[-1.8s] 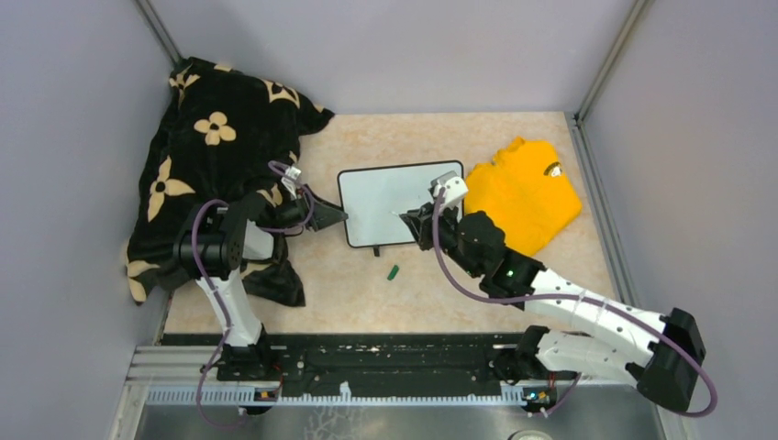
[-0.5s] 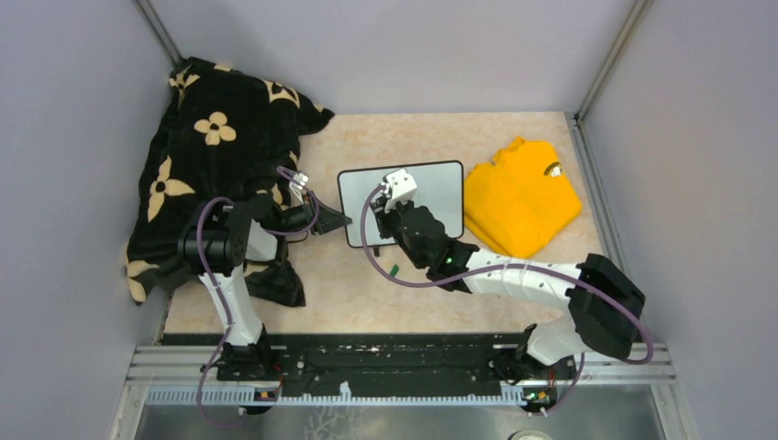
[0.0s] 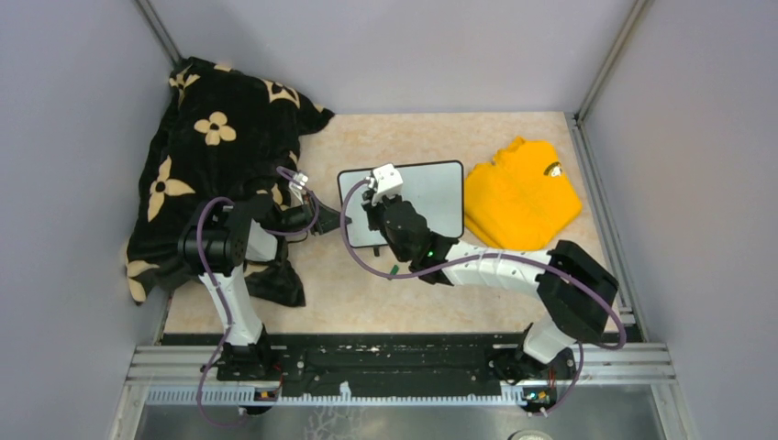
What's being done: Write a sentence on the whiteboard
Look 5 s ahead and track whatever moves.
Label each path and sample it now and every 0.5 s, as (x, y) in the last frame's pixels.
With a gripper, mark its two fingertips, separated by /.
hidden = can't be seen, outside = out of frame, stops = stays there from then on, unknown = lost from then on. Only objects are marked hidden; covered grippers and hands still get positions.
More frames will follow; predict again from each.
robot's right gripper: (365, 195)/(368, 193) (362, 194)/(365, 193) (361, 192)/(364, 191) (362, 193)/(365, 192) (368, 200)/(371, 199) (371, 193)/(374, 192) (371, 191)/(375, 190) (370, 194)/(374, 193) (364, 203)/(367, 201) (359, 213)/(362, 211) (373, 191)/(376, 190)

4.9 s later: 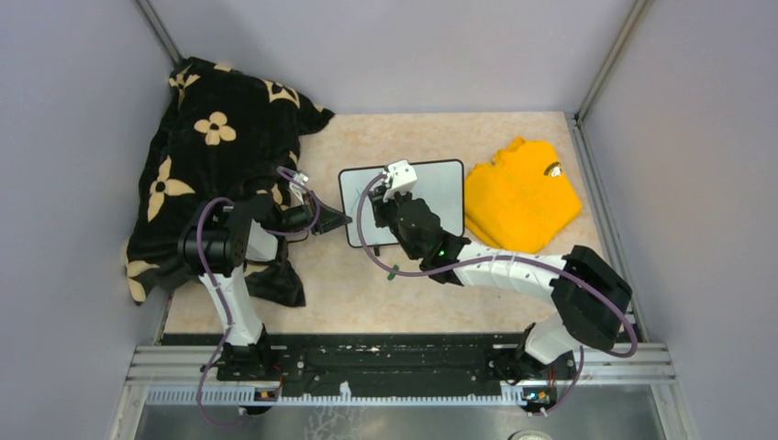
robot's right gripper: (371, 191)/(374, 189) (375, 195)/(379, 194) (376, 197)/(378, 196) (375, 198)/(378, 197) (380, 200)/(383, 198) (384, 195)/(387, 194) (381, 194)/(384, 193) (377, 196)/(380, 195) (382, 193)/(385, 192) stops

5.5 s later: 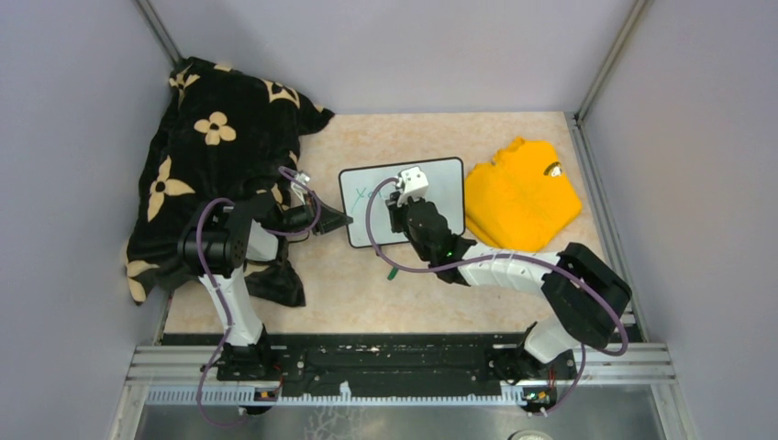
marker pen: (395, 198) (400, 198) (400, 191) (412, 187) (421, 184) (421, 183) (416, 183) (415, 184) (421, 192) (432, 192) (433, 189)
robot's right gripper: (390, 199)/(393, 198) (396, 199)/(400, 198) (397, 191)/(400, 190) (399, 188)/(402, 187) (419, 180)/(422, 180) (418, 183)/(421, 182) (413, 181)/(417, 181) (409, 186)/(413, 185) (416, 197)/(419, 196) (429, 195)/(432, 194) (428, 188)/(431, 188)

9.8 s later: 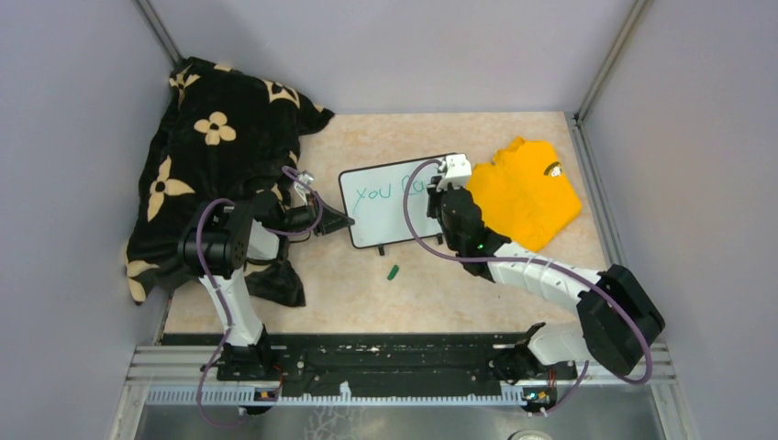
marker pen: (435, 181) (437, 186) (438, 188) (436, 182) (438, 177) (440, 176) (443, 180) (447, 182) (433, 198) (401, 226) (380, 234)
robot's right gripper: (431, 184)/(435, 184) (432, 190)/(436, 189) (433, 193)/(436, 192) (431, 185)/(435, 185) (435, 180)/(438, 180) (436, 180)/(439, 179) (439, 186)/(443, 186) (441, 191)/(444, 191) (431, 188)/(434, 187) (390, 231)/(393, 229) (376, 233)/(378, 232)

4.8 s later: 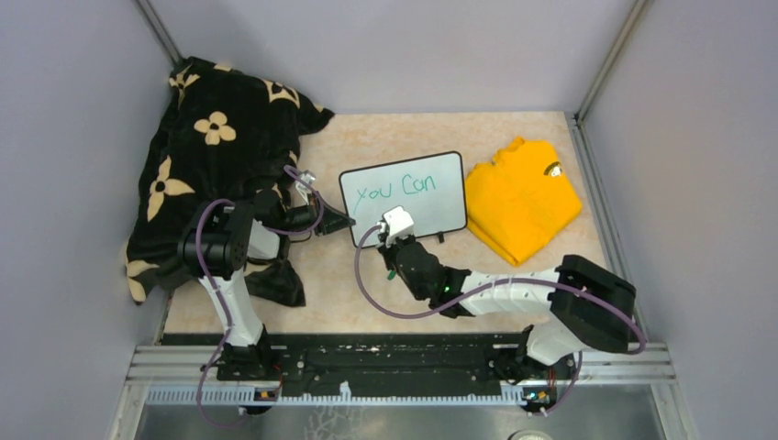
marker pen: (384, 237) (376, 230) (379, 221) (379, 220) (383, 225) stops

